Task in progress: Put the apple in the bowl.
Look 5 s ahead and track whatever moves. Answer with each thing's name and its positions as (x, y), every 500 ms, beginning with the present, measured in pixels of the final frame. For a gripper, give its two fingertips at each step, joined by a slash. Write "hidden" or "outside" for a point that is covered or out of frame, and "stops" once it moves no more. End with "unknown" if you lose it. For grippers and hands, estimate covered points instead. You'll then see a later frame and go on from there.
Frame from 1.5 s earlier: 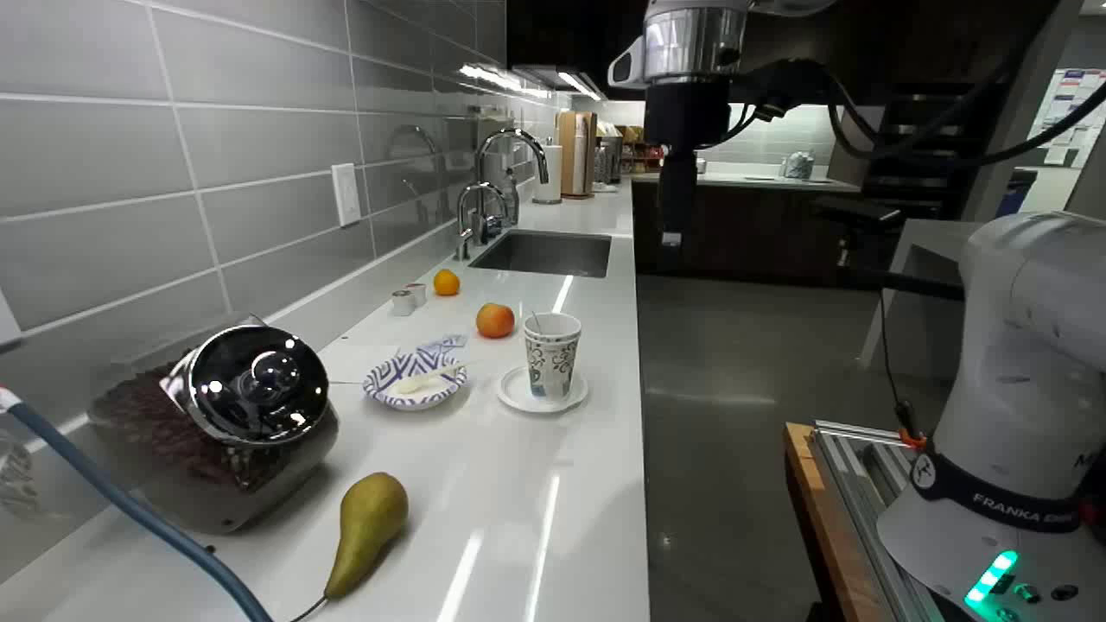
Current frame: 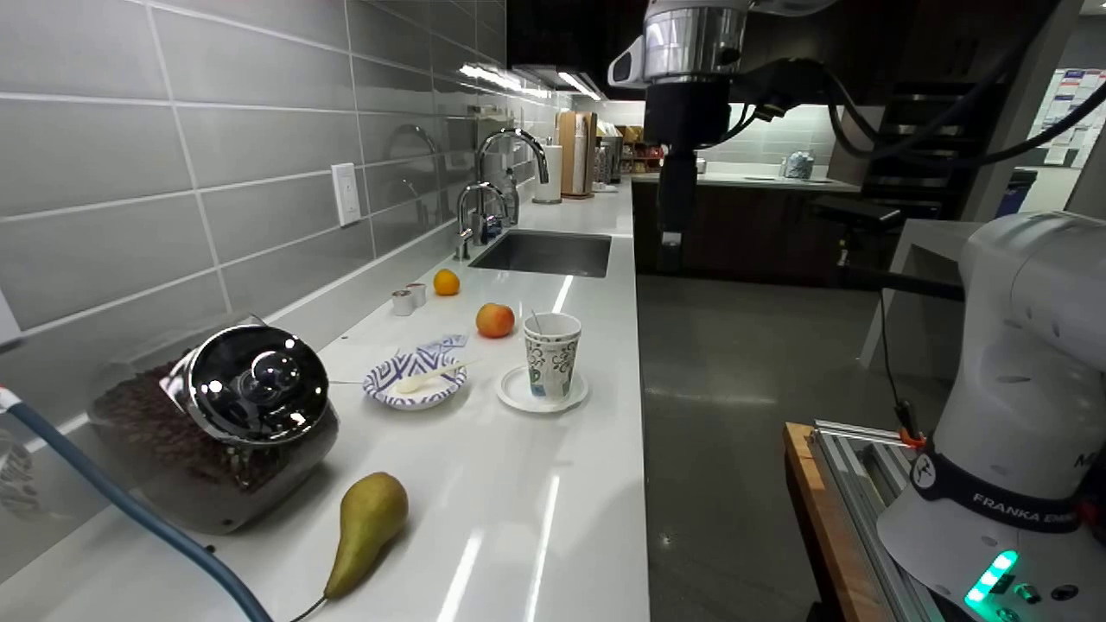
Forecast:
gripper: (670, 249)/(668, 266) (670, 249)/(668, 266) (670, 249)/(668, 266) (660, 247)/(654, 261) (600, 221)/(576, 223) (559, 211)/(527, 208) (555, 228)/(523, 228) (544, 269)/(511, 273) (539, 282)/(505, 288) (529, 291)/(496, 296) (515, 298)/(482, 303)

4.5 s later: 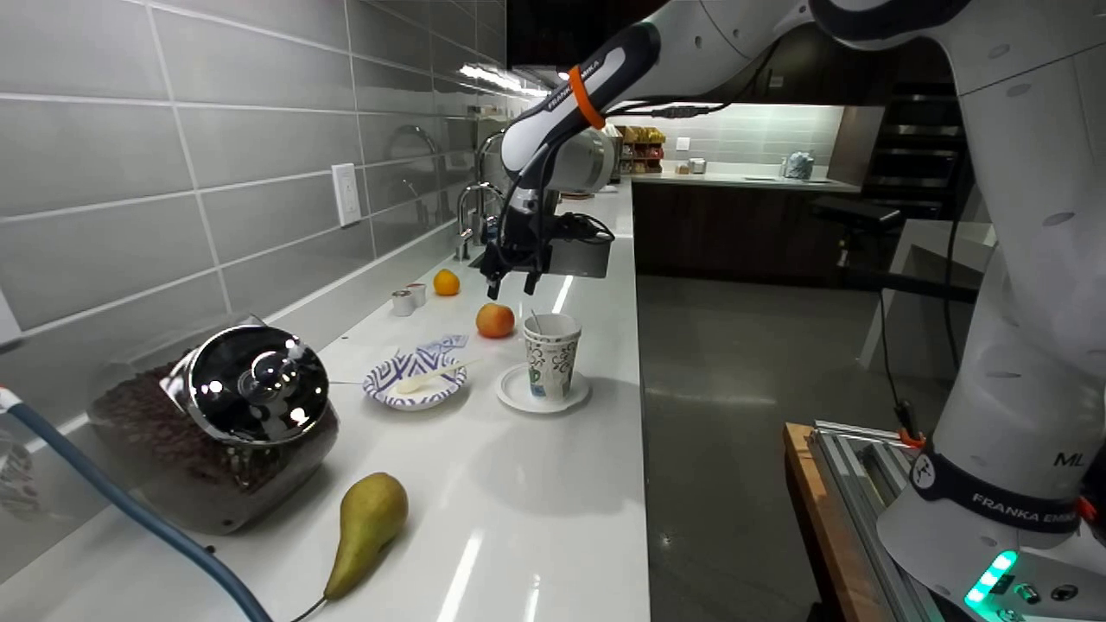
red-orange apple: (496, 321) (496, 321) (496, 321) (496, 321) (494, 320) (477, 316) (453, 346) (439, 351) (425, 356) (421, 361) (418, 367)
gripper: (527, 292)/(494, 297) (515, 298)/(482, 303) (518, 305)/(486, 310) (514, 317)/(482, 323) (509, 317)/(481, 323) (492, 312)/(465, 317) (463, 350)/(444, 360) (443, 353)/(430, 367) (433, 350)/(422, 365) (432, 358)/(423, 374) (426, 361)/(418, 377)

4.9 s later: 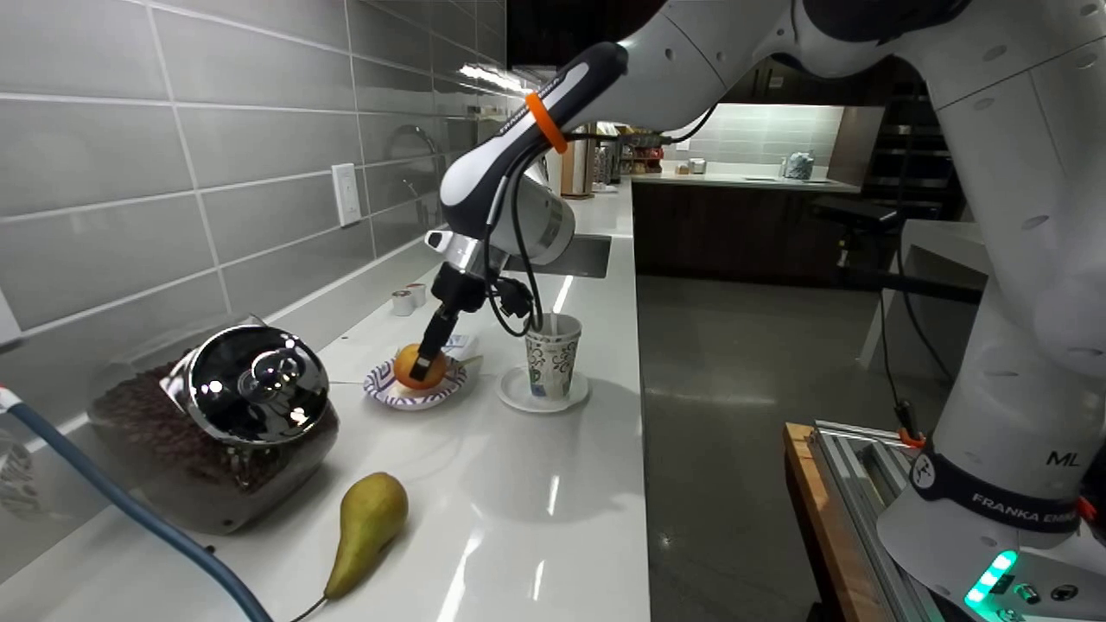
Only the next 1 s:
gripper: (426, 362)/(418, 378) (418, 341)/(405, 357) (442, 269)/(416, 278)

